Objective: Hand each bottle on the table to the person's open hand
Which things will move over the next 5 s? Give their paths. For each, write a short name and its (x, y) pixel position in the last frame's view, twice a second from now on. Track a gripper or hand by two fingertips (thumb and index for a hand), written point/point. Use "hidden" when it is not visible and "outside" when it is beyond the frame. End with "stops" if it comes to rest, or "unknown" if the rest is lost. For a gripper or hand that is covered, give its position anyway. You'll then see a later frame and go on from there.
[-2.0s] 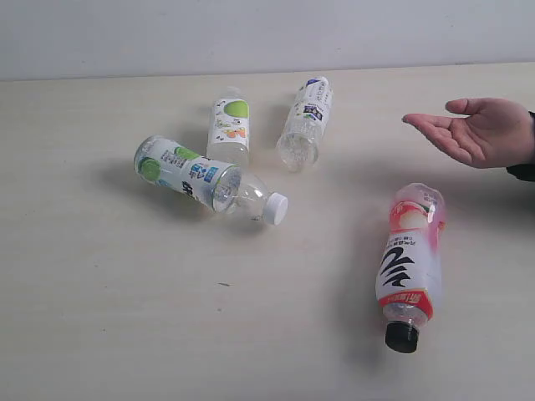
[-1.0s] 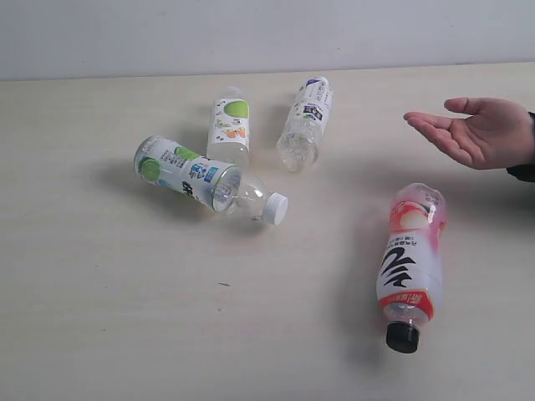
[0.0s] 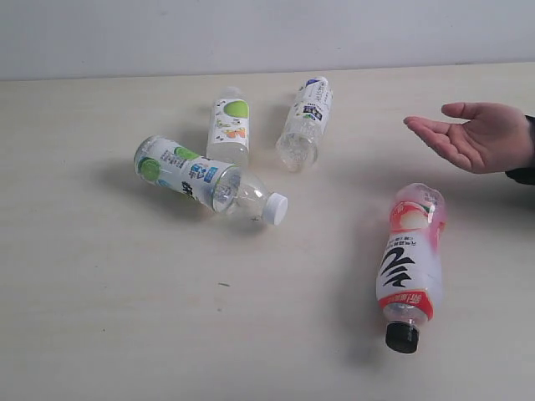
pink peach-label bottle with black cap: (411, 264) (412, 265) (413, 264) (413, 264) (411, 264) (411, 264) (409, 263) (399, 258) (409, 239) (454, 173) (484, 114)
left gripper: outside outside outside (298, 191)/(314, 197) (365, 213)/(408, 234) (366, 221)/(434, 257) (378, 230)/(443, 267) (370, 252)/(426, 287) (378, 235)/(432, 266) (416, 170)/(481, 192) (444, 120)/(510, 118)
person's hand: (442, 109)/(405, 119) (442, 106)/(407, 116) (442, 106)/(408, 114) (442, 106)/(409, 114) (441, 107)/(409, 116) (442, 108)/(409, 117) (443, 110)/(409, 119) (444, 115)/(409, 122) (445, 116)/(409, 124) (445, 119)/(409, 127) (446, 121)/(410, 129)

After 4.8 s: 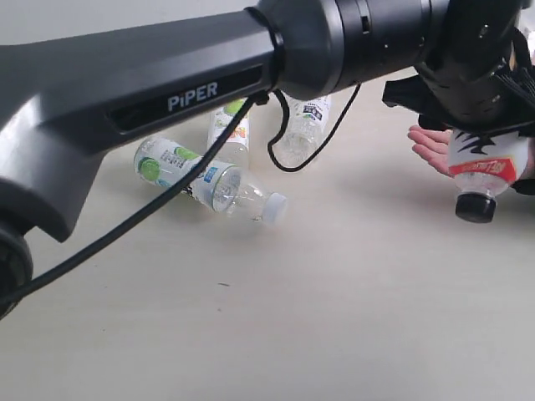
pink peach-label bottle with black cap: (491, 125) (474, 96) (475, 119) (476, 142) (481, 153) (489, 155) (497, 157) (503, 158) (508, 159) hidden hidden
left gripper: (447, 129)/(514, 138) (439, 107)/(504, 88) (442, 136)/(504, 110) (446, 165)/(504, 132) (447, 177)/(509, 138) (447, 178)/(516, 135) (447, 176)/(523, 131) (449, 168)/(527, 126) (444, 159)/(517, 123) (418, 144)/(449, 130) (334, 134)/(339, 131)
person's hand: (446, 120)/(410, 129) (446, 121)/(410, 129) (450, 125)/(414, 135) (454, 129)/(417, 141) (460, 132)/(420, 149) (467, 134)/(421, 157) (472, 136)/(422, 163) (470, 137)/(423, 162) (468, 138)/(423, 160) outside outside

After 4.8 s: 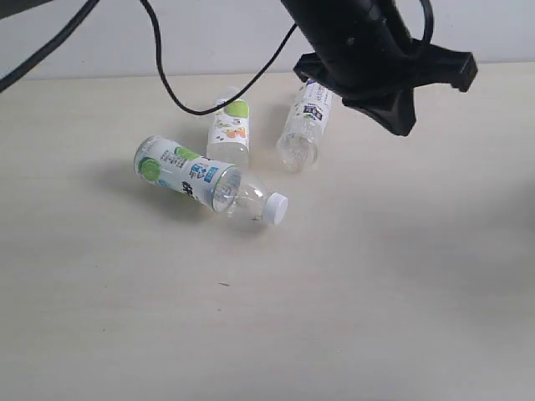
left gripper: (402, 135)/(409, 134) (232, 133)/(235, 127) (96, 131)/(96, 121) outside outside outside outside outside outside outside outside
right gripper: outside outside outside outside outside outside outside outside outside (270, 117)/(263, 101) (202, 175)/(198, 155)

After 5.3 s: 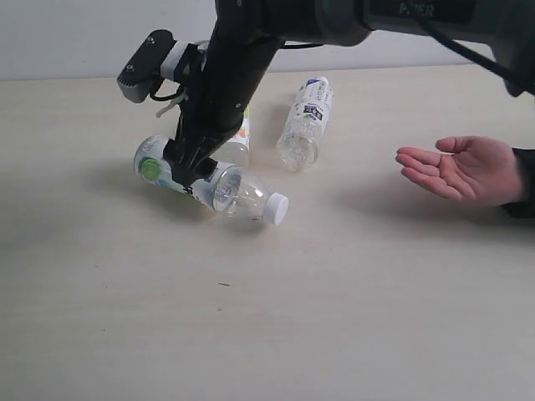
lime-label bottle with white cap: (207, 180) (207, 180) (205, 184) (204, 190) (233, 127) (311, 52) (506, 20) (509, 85) (500, 124) (488, 158) (484, 180)
right gripper: (184, 185)/(192, 155) (182, 196)/(199, 160) (189, 215)/(207, 170) (189, 220)/(206, 176) (211, 155)/(236, 114) (233, 89)/(266, 52) outside (480, 112)/(532, 97) (470, 135)/(522, 120) (457, 165)/(511, 149) (446, 182)/(510, 166)
person's hand: (436, 145)/(397, 150) (436, 145)/(398, 150) (436, 146)/(399, 152) (435, 147)/(399, 153) (435, 146)/(399, 152) (435, 145)/(400, 151) (438, 146)/(403, 151) (439, 148)/(406, 154) (442, 148)/(409, 156) (445, 148)/(413, 159) (445, 150)/(412, 166)

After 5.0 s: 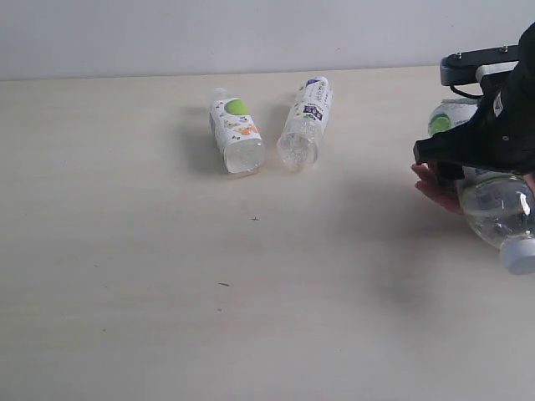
lime-label bottle with white cap: (484, 181) (487, 167) (489, 153) (487, 147) (479, 149) (472, 152) (496, 146) hidden hidden hidden hidden
right gripper: (446, 183)/(510, 167) (447, 165)/(513, 149) (448, 147)/(517, 131) (442, 140)/(514, 124) (428, 142)/(507, 128) (415, 144)/(500, 133) (432, 103)/(517, 91) (477, 51)/(533, 43) (463, 48)/(488, 45) (449, 47)/(456, 47) (449, 47)/(456, 47)
person's hand: (446, 150)/(412, 166) (442, 149)/(412, 164) (439, 148)/(413, 162) (441, 148)/(416, 161) (448, 149)/(421, 160) (454, 150)/(427, 160) (492, 162)/(461, 155) outside outside outside outside

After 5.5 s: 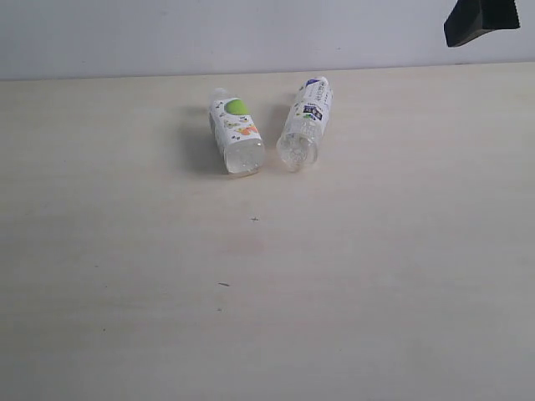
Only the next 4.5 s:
left gripper: outside outside outside outside outside outside (197, 39)/(204, 38) (238, 84)/(245, 84) (198, 115)/(269, 104) (201, 138)/(276, 127)
right gripper: (449, 46)/(456, 46) (502, 52)/(508, 52) outside outside outside outside outside outside outside outside
person's hand: outside outside (427, 137)/(385, 150) (427, 139)/(388, 150) (427, 142)/(391, 150) (426, 144)/(394, 150) stops

